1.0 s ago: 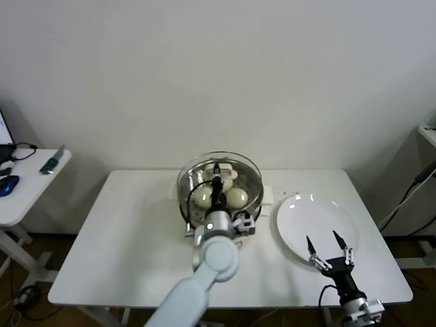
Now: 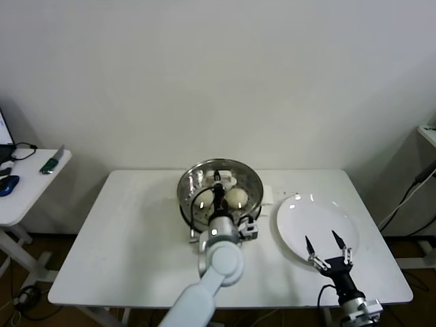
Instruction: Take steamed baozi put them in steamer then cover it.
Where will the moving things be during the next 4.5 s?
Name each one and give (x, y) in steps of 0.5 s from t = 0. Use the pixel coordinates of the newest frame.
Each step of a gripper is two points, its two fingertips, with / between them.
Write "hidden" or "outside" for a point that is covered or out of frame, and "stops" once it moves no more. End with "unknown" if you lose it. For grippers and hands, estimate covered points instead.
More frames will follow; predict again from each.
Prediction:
robot's left gripper: (216, 169)/(217, 171) (220, 168)/(220, 170) (218, 171)/(218, 172) (218, 173)/(218, 175) (219, 172)/(220, 176) (218, 168)/(220, 183) (194, 161)/(205, 180) (127, 179)/(155, 191) (122, 213)/(149, 216) (124, 231)/(150, 229)
robot's right gripper: (333, 231)/(306, 236) (330, 232)/(304, 237) (330, 232)/(304, 237) (330, 231)/(303, 236) (328, 230)/(302, 235) (325, 231)/(298, 237) (323, 230)/(297, 235) (329, 226)/(302, 229) (333, 229)/(306, 230) (333, 232)/(306, 234)

